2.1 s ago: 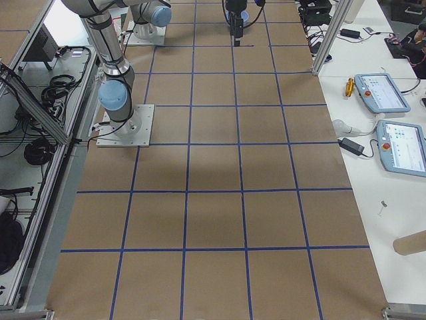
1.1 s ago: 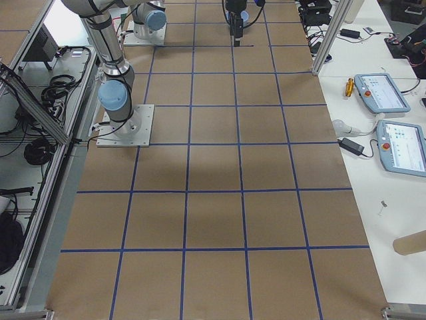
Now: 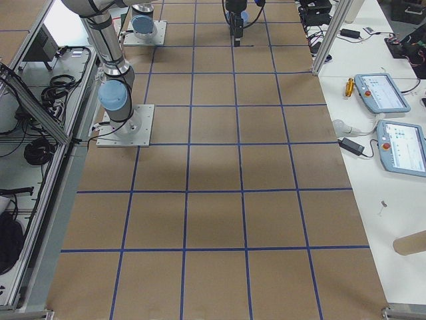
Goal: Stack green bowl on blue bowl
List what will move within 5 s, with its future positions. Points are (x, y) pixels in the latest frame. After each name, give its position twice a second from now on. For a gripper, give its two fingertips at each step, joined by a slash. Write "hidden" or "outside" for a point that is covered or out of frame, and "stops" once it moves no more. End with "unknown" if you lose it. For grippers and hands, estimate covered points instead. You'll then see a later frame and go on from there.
green bowl: hidden (248, 1) (247, 3) (244, 7) (243, 13) stops
robot's left gripper: outside (231, 6)/(231, 6) (228, 12)/(227, 13) (226, 15)/(225, 16) (226, 15)/(224, 18) (229, 8)/(222, 15) (229, 1)/(226, 9) outside/(224, 5) outside stops

